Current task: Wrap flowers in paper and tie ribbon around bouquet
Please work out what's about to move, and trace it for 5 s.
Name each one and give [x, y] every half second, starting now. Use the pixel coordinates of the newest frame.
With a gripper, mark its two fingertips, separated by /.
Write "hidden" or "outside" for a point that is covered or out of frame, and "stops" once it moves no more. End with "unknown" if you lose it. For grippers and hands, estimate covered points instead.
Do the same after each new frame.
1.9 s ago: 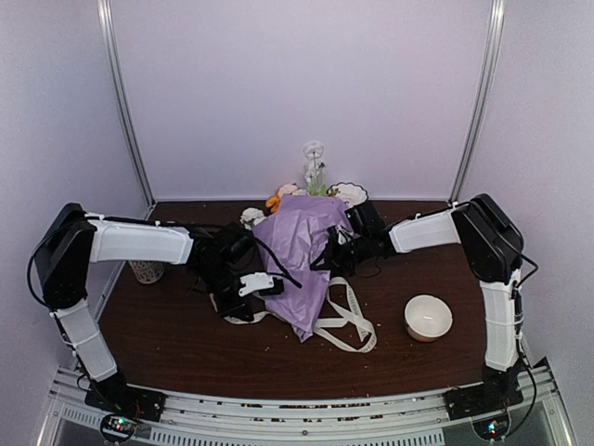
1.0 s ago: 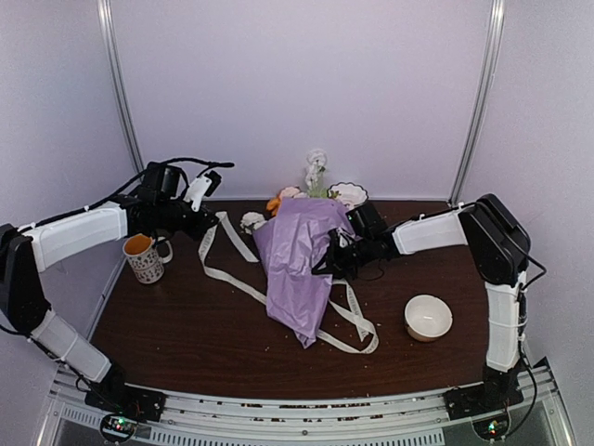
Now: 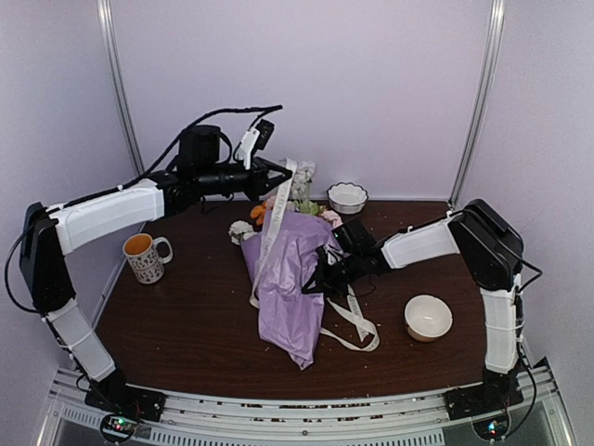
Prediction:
cream printed ribbon: [308, 283] [311, 299] [311, 299] [311, 299] [308, 279] [298, 271] [289, 273] stops
robot's left gripper: [288, 174]/[289, 175] [291, 255]/[291, 255] [289, 260]/[289, 260] [289, 261]/[289, 261] [289, 261]/[289, 261] [289, 261]/[289, 261] [281, 245]/[281, 245] [279, 236]/[279, 236] [292, 237]/[292, 237] [292, 257]/[292, 257] [291, 260]/[291, 260]
robot's right gripper: [305, 291]/[307, 292] [305, 285]/[314, 289] [332, 272]/[353, 273] [341, 289]/[359, 286] [372, 252]/[373, 252] [319, 178]/[320, 178] [297, 239]/[298, 239] [297, 243]/[298, 243] [289, 243]/[289, 243] [285, 231]/[290, 234] [292, 226]/[303, 230]

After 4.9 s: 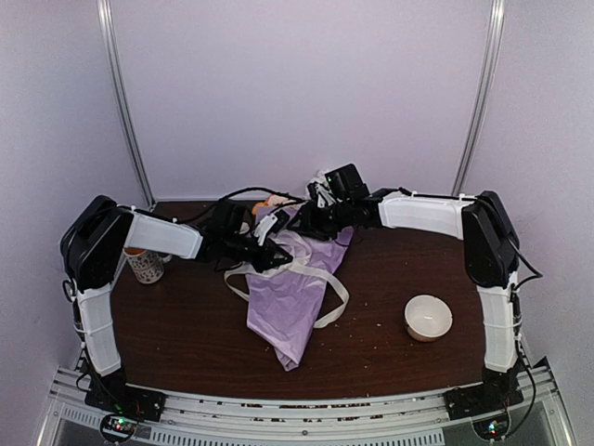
cream printed ribbon: [291, 276] [291, 276] [291, 276] [289, 274] [288, 272] [288, 270] [285, 269] [281, 271] stops
robot's left gripper: [291, 259]/[291, 259] [291, 260]/[291, 260] [290, 261]/[290, 261] [281, 251]/[287, 256] [275, 234]/[286, 241] [280, 236]/[291, 243] [278, 240]/[278, 240] [238, 246]/[239, 246] [221, 266]/[224, 266] [228, 231]/[242, 247] [268, 264]/[270, 287]
robot's right gripper: [290, 227]/[300, 231] [291, 233]/[301, 236] [287, 250]/[292, 252] [293, 250]/[293, 251] [297, 241]/[297, 241] [297, 241]/[297, 241] [299, 242]/[300, 242] [317, 246]/[317, 247] [315, 250]/[316, 250] stops

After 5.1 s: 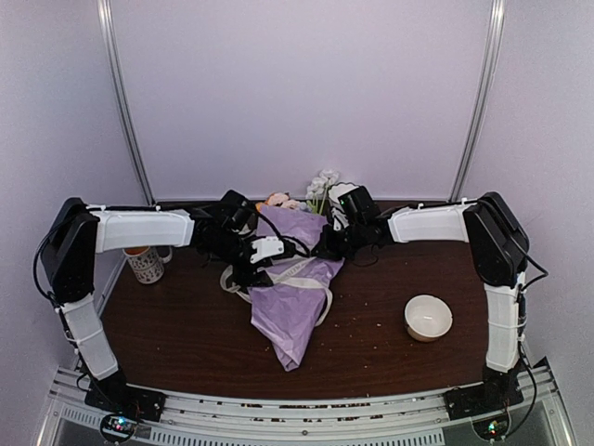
robot's left gripper: [270, 267]/[271, 286] [270, 275]/[270, 279] [272, 267]/[272, 268] [282, 252]/[282, 252] [285, 251]/[285, 251] [286, 253]/[286, 254] [287, 258]/[287, 258] [286, 255]/[286, 255] [284, 255]/[284, 255] [283, 256]/[283, 257] [277, 244]/[286, 257]
robot's right gripper: [313, 254]/[313, 254] [308, 258]/[308, 259] [307, 263]/[308, 263] [292, 281]/[293, 281] [295, 296]/[301, 295] [308, 279]/[316, 279] [316, 271]/[326, 271] [288, 288]/[299, 277] [299, 294]/[306, 285] [304, 286]/[304, 286] [313, 263]/[314, 263]

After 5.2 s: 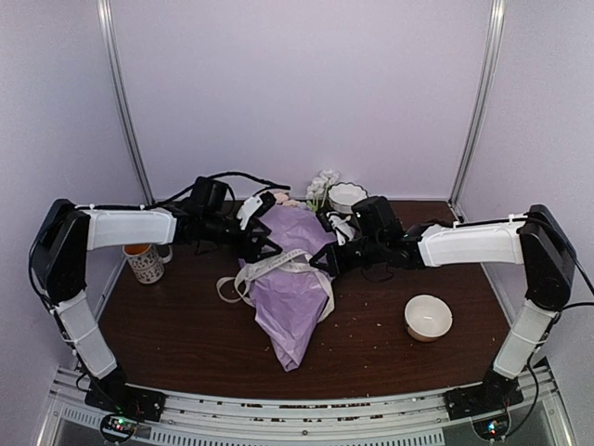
cream printed ribbon: [279, 276] [279, 276] [280, 268] [280, 260] [280, 255] [276, 265] [277, 273] [279, 272] [282, 270] [280, 269] [281, 257]
robot's left gripper: [269, 234]/[280, 251] [232, 273]/[241, 279] [237, 281]/[239, 282] [229, 259]/[229, 259] [221, 249]/[221, 249] [221, 240]/[229, 245] [222, 260]/[236, 271] [240, 292]/[253, 303] [244, 286]/[247, 288] [239, 285]/[239, 285] [208, 265]/[209, 266]
robot's right gripper: [311, 263]/[311, 263] [309, 267]/[309, 267] [309, 266]/[309, 266] [332, 228]/[332, 228] [322, 214]/[322, 214] [317, 231]/[317, 231] [316, 234]/[316, 234] [315, 235]/[316, 235] [316, 236]/[316, 236] [318, 237]/[318, 237] [331, 185]/[331, 185]

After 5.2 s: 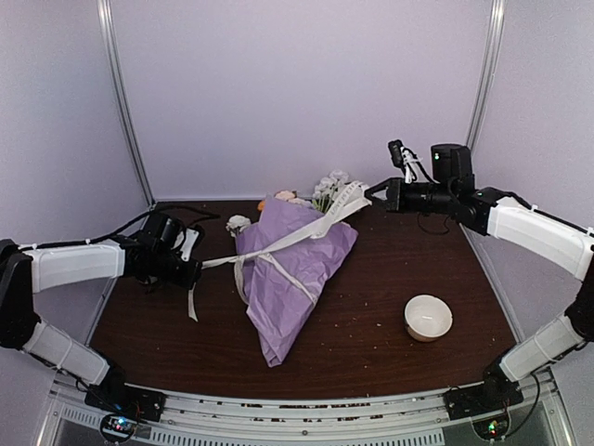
bouquet in purple paper: [292, 258] [292, 258] [292, 258] [300, 251] [302, 250] [301, 252] [301, 254] [301, 255] [300, 255] [293, 257] [305, 255]
cream printed ribbon: [281, 251] [278, 255] [273, 253] [306, 272] [318, 284] [316, 289] [316, 292] [309, 278] [316, 257] [321, 259] [327, 284]
robot's left gripper: [198, 275]/[198, 275] [223, 244]/[223, 244] [251, 233]/[251, 233] [179, 295]/[179, 295] [162, 296]/[162, 296] [156, 298]/[156, 298] [158, 302]/[158, 302] [218, 218]/[218, 218] [211, 186]/[211, 186] [175, 202]/[176, 202] [171, 271]/[172, 271]
robot's right gripper: [365, 194]/[365, 194] [332, 195]/[332, 195] [287, 197]/[287, 197] [480, 259]/[480, 260] [483, 265]/[484, 265] [485, 269]/[485, 269] [483, 268]/[484, 268] [402, 190]/[403, 190] [410, 154]/[410, 154] [476, 174]/[477, 174] [507, 235]/[508, 235]

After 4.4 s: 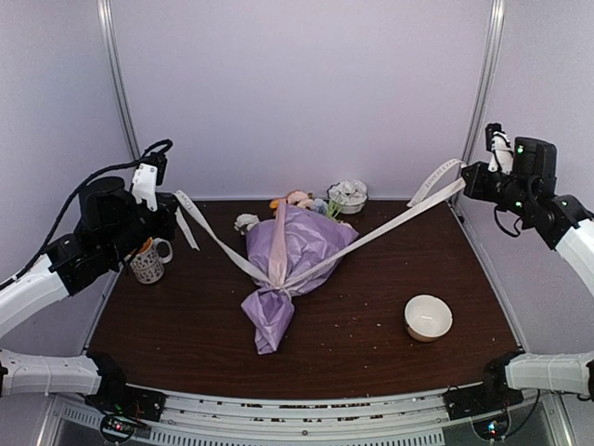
bouquet in purple paper: [291, 257] [304, 255] stops
cream printed ribbon: [320, 256] [327, 283] [329, 285] [317, 275] [319, 276] [319, 276] [317, 274] [325, 295] [327, 301] stops
robot's left gripper: [178, 196]/[178, 197] [171, 263]/[172, 263] [181, 272]/[181, 272] [227, 200]/[227, 200] [261, 201]/[261, 202] [260, 197]/[260, 197] [246, 192]/[246, 192] [260, 298]/[266, 340] [288, 249]/[292, 274] [294, 255]/[296, 272] [297, 261]/[298, 264]
robot's right gripper: [464, 171]/[465, 171] [504, 230]/[504, 231] [497, 232]/[497, 232] [396, 247]/[424, 247] [294, 273]/[312, 255] [287, 265]/[294, 260] [293, 263]/[293, 263] [298, 263]/[299, 263] stops

